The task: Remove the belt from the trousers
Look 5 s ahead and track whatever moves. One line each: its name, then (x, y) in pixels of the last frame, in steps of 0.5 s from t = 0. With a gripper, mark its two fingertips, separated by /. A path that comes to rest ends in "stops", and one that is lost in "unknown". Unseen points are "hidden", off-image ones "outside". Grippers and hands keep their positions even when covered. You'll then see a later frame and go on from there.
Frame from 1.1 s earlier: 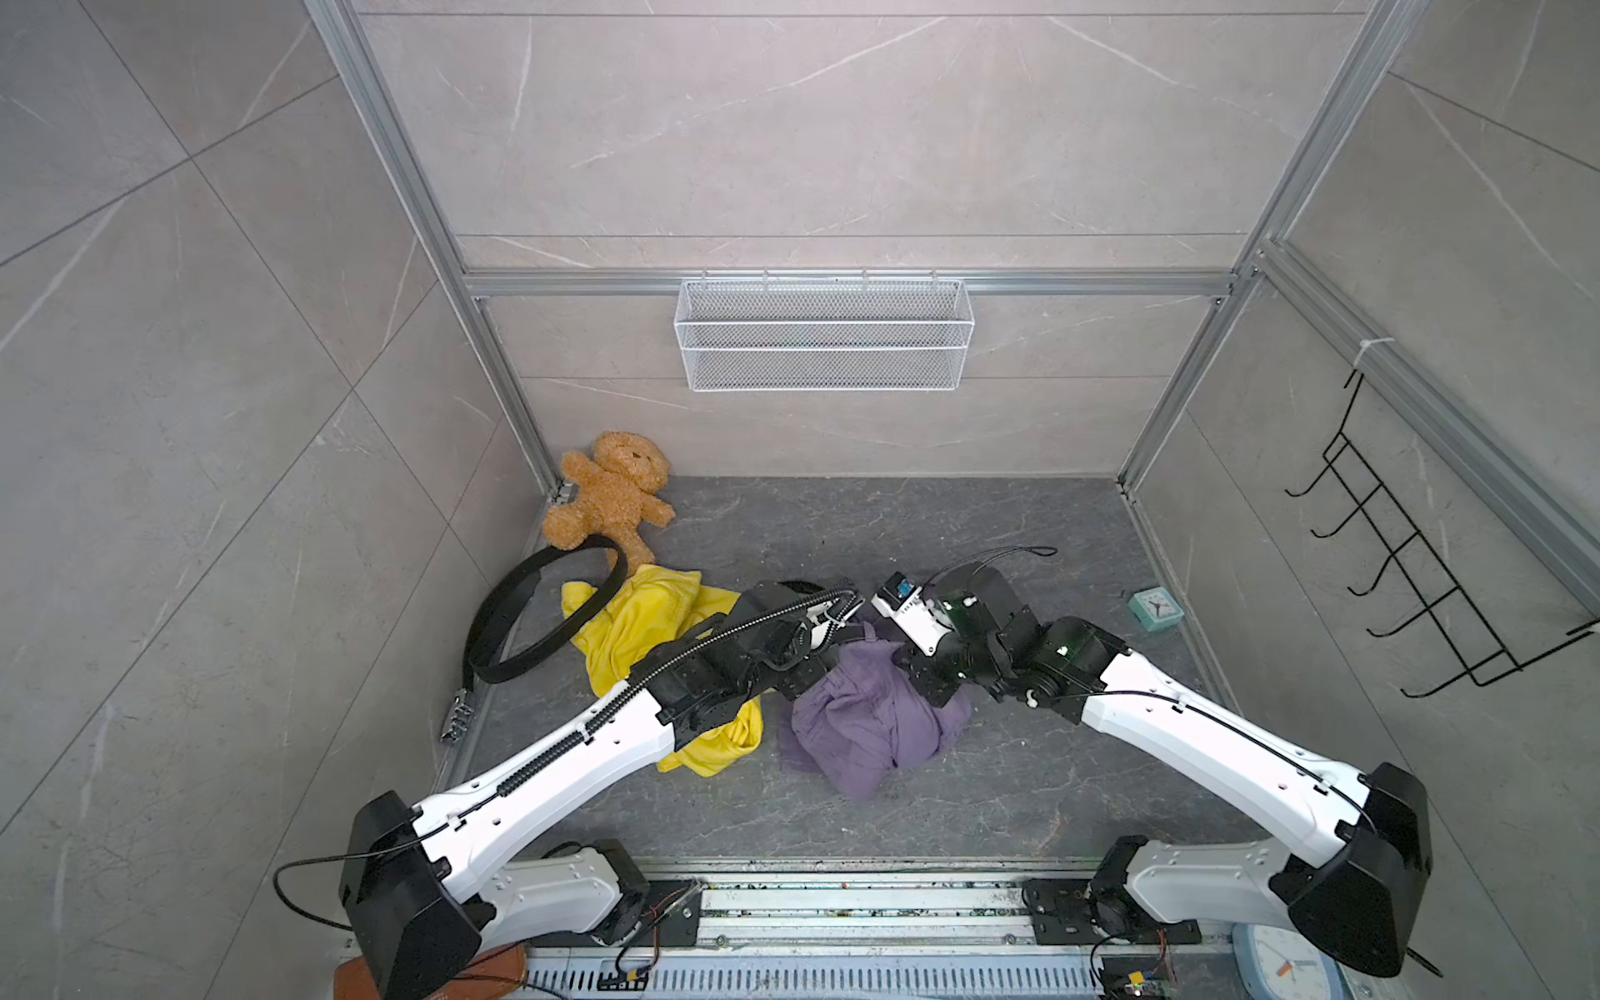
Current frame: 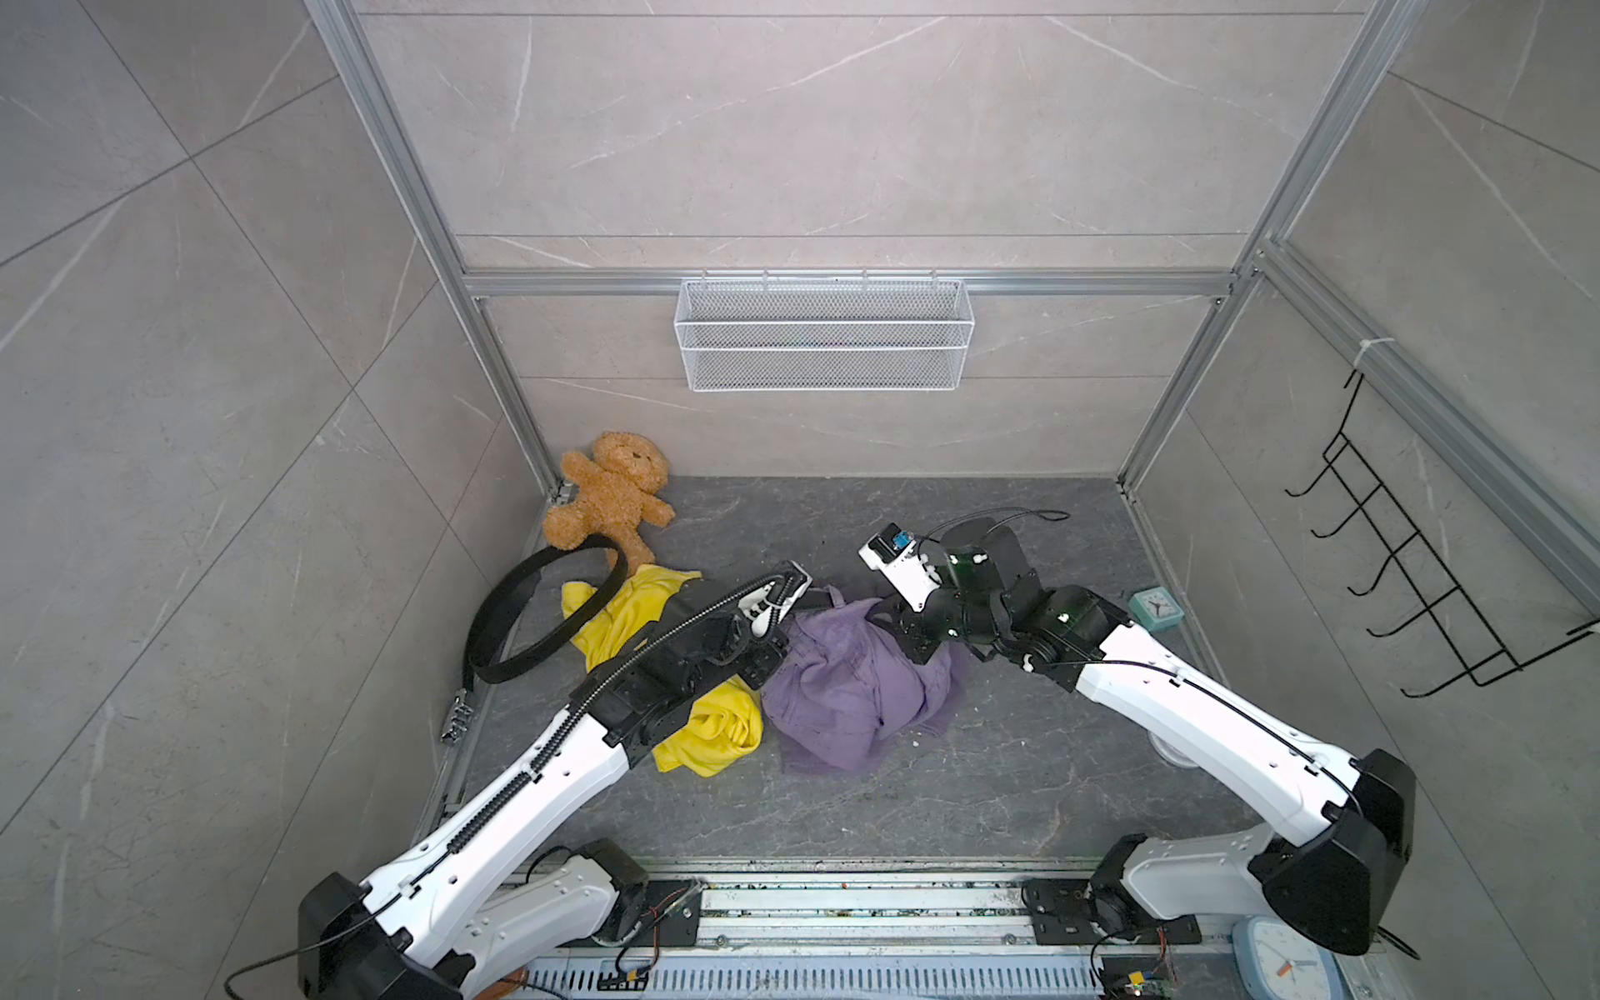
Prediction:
purple trousers: (852, 682) (848, 692) (863, 680) (935, 674) (1008, 669) (1015, 675) (1005, 685) (998, 692) (999, 689) stops
black belt: (812, 615) (790, 610) (777, 623) (781, 583) (784, 543) (760, 545) (759, 550) (774, 543) (746, 544) (693, 534) (712, 566)
robot's left gripper: (775, 608)/(782, 614) (746, 614)/(756, 621) (716, 600)/(721, 603) (561, 620)/(567, 618) (562, 627)/(635, 615) (820, 563)/(875, 608) (844, 506)/(880, 565) (896, 504)/(908, 568) (875, 550)/(875, 550) (652, 512)/(653, 513) (654, 562)/(671, 567)
robot's right gripper: (872, 613)/(877, 607) (863, 635)/(867, 630) (902, 609)/(906, 605) (1082, 567)/(1088, 567) (1074, 541)/(1080, 540) (973, 567)/(978, 564) (946, 601)/(950, 596) (954, 617)/(957, 612) (969, 602)/(973, 597) (997, 574)/(1002, 571) (974, 582)/(1001, 568)

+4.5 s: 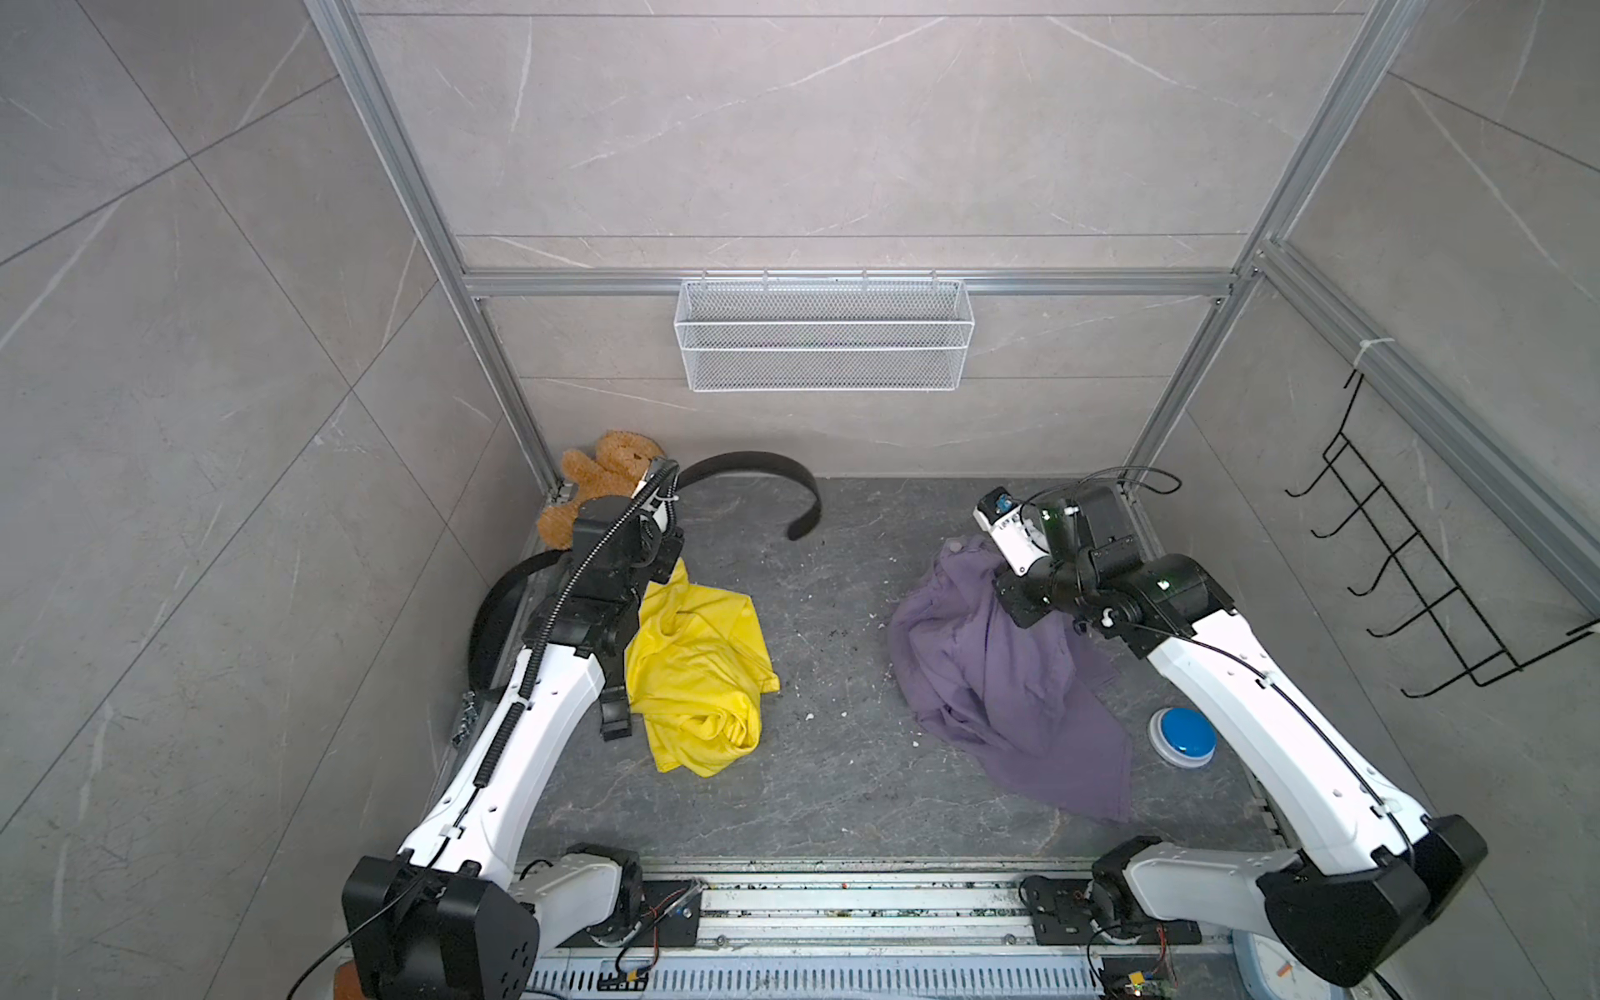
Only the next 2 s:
black belt: (688, 532) (713, 569) (736, 596) stops
robot's left gripper: (649, 515)/(650, 515) (655, 563)/(679, 571) (653, 589)/(702, 600) (610, 639)/(662, 638) (606, 635)/(656, 631)
robot's right gripper: (999, 574)/(1004, 570) (966, 585)/(1001, 566) (973, 596)/(1030, 577) (996, 635)/(1056, 626) (995, 633)/(1053, 626)

